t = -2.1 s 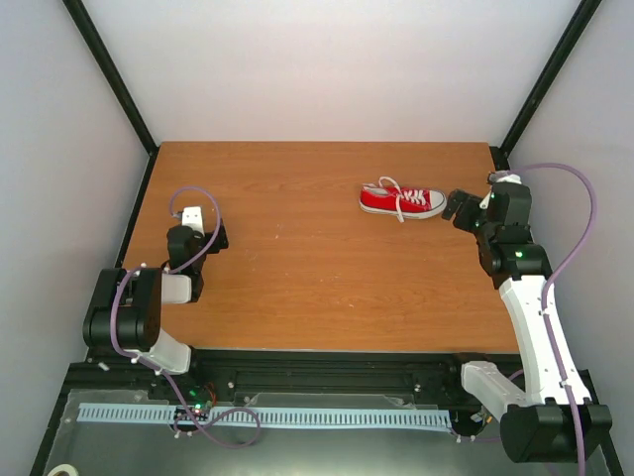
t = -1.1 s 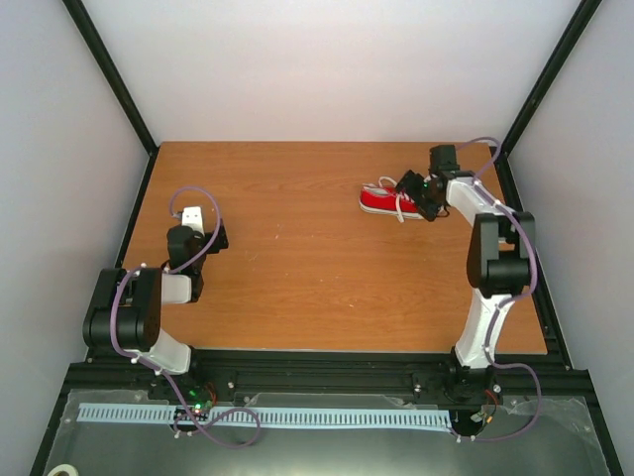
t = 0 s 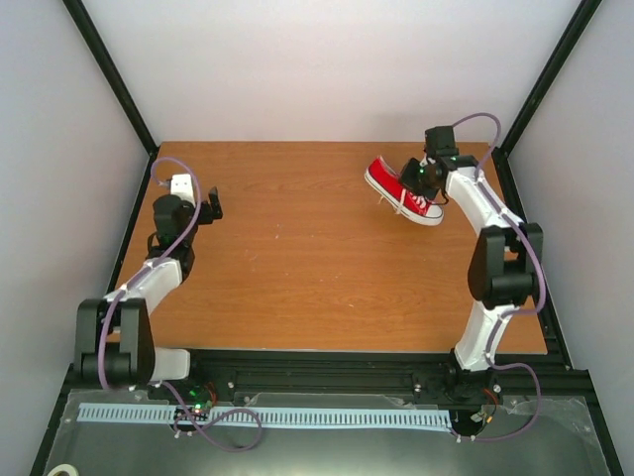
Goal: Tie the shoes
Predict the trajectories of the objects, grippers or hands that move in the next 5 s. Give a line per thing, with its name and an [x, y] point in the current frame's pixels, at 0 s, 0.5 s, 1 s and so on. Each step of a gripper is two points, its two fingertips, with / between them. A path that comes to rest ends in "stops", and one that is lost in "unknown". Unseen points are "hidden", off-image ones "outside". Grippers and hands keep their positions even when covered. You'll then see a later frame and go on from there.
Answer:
red sneaker with white laces: [402, 192] [384, 228] [383, 229] [383, 229] [368, 210] [349, 178] [389, 167] [342, 230] [329, 259] stops
robot's left gripper: [179, 192]/[215, 189] [166, 193]/[203, 183] [172, 207]/[205, 190] [173, 216]/[206, 198] [175, 220]/[209, 202] [174, 209]/[207, 191] [175, 207]/[207, 188] [182, 219]/[214, 202] [216, 239]/[243, 226] [277, 270]/[300, 262] [297, 291]/[318, 286]
robot's right gripper: [403, 184]/[404, 185] [401, 223]/[423, 232] [352, 185]/[377, 186] [348, 199]/[364, 199] [352, 200]/[355, 200] [337, 143]/[338, 143] [383, 134]/[384, 134] [311, 231]/[312, 230] [302, 273]/[314, 255] [370, 223]/[391, 225] [371, 241]/[388, 241]

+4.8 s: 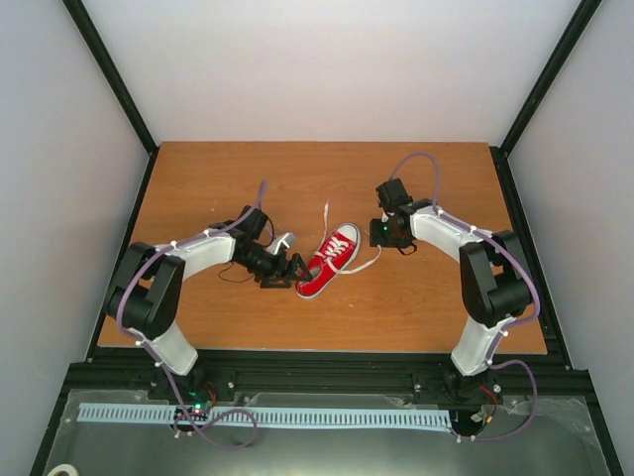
robot's left gripper: [291, 286]/[312, 279] [309, 296]/[329, 295] [277, 246]/[305, 246] [258, 222]/[290, 215] [229, 217]/[262, 206] [231, 219]/[264, 210] [228, 224]/[262, 217] [242, 225]/[273, 218] [278, 216]/[302, 213] [302, 223]/[324, 227] [306, 223]/[328, 225]
robot's right gripper: [373, 239]/[390, 241] [370, 240]/[386, 240] [379, 238]/[380, 238] [410, 258]/[412, 258] [360, 195]/[379, 198] [323, 210]/[339, 210] [315, 219]/[329, 216] [316, 211]/[317, 211] [317, 180]/[318, 180] [326, 178]/[327, 179] [336, 185]/[337, 186]

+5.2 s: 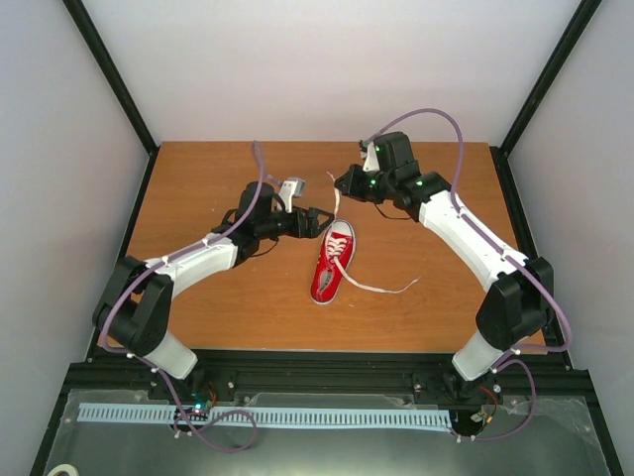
robot's left gripper: [312, 214]/[334, 218] [327, 221]/[338, 223] [336, 223]/[336, 223] [328, 242]/[328, 242] [323, 247]/[323, 247] [322, 248]/[322, 248] [328, 251]/[328, 251] [337, 242]/[338, 243] [342, 241]/[344, 242] [343, 242]/[348, 243] [348, 240]/[354, 241]
robot's right gripper: [336, 184]/[337, 184] [334, 182]/[335, 182] [342, 185]/[353, 189] [392, 239]/[421, 251] [400, 277]/[420, 285] [402, 282]/[406, 283] [390, 209]/[391, 209] [373, 185]/[374, 185] [367, 176]/[368, 176] [364, 171]/[365, 171] [363, 171]/[363, 171]

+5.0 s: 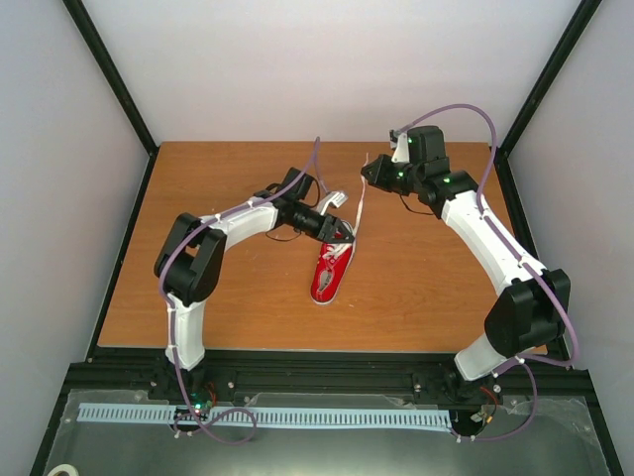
robot's left gripper: [348, 240]/[354, 241] [353, 242]/[354, 243] [343, 247]/[343, 247] [340, 248]/[340, 248] [340, 247]/[340, 247] [340, 247]/[340, 247] [341, 247]/[341, 247] [342, 245]/[342, 245] [341, 244]/[341, 244] [323, 239]/[331, 240] [324, 245]/[330, 249]
robot's right gripper: [363, 171]/[363, 171] [360, 173]/[361, 173] [335, 200]/[336, 200] [341, 205]/[363, 210] [334, 225]/[348, 223] [326, 244]/[336, 240] [322, 254]/[333, 250] [326, 258]/[332, 255] [330, 256]/[331, 256] [332, 258]/[332, 257] [335, 261]/[336, 261]

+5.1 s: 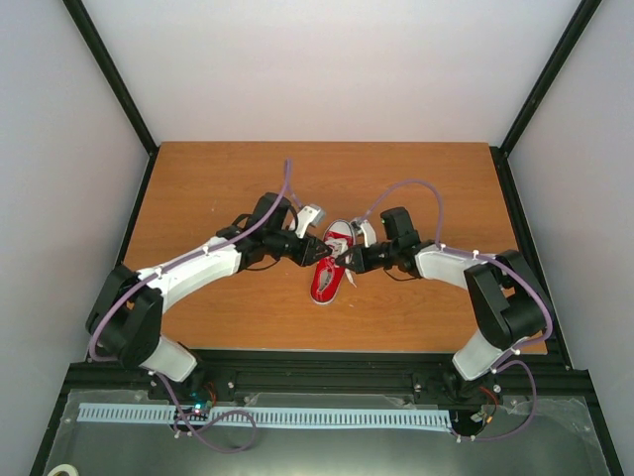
robot's left gripper: [326, 249]/[332, 252] [333, 254]/[337, 257] [334, 252]/[339, 255] [335, 248]/[343, 254] [341, 254]/[341, 254] [338, 248]/[338, 248] [336, 255]/[336, 255] [335, 256]/[335, 256] [338, 264]/[339, 264] [310, 273]/[310, 273] [286, 258]/[286, 258]
robot's right gripper: [336, 261]/[337, 261] [339, 260]/[339, 260] [338, 260]/[339, 260] [338, 261]/[338, 261] [339, 259]/[339, 259] [345, 261]/[358, 259] [340, 282]/[354, 276] [341, 279]/[346, 276] [353, 269]/[354, 269] [371, 263]/[372, 263] [390, 265]/[391, 265]

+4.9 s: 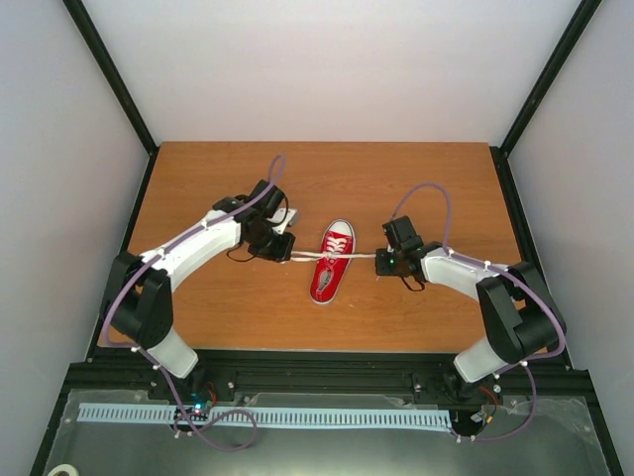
robot's left gripper: [289, 258]/[289, 258] [271, 254]/[272, 254] [282, 266]/[282, 267] [290, 262]/[305, 267] [296, 253]/[307, 257] [309, 258]/[310, 258] [310, 257]/[310, 257] [313, 258]/[313, 258] [315, 259]/[315, 259] [301, 257]/[317, 261] [279, 226]/[298, 224]
robot's right gripper: [385, 262]/[386, 262] [413, 272]/[414, 272] [412, 275]/[413, 275] [404, 253]/[405, 254] [401, 254]/[402, 255] [395, 238]/[395, 238] [306, 199]/[331, 199] [312, 252]/[324, 249] [309, 254]/[315, 252] [318, 256]/[318, 256] [325, 260]/[326, 260]

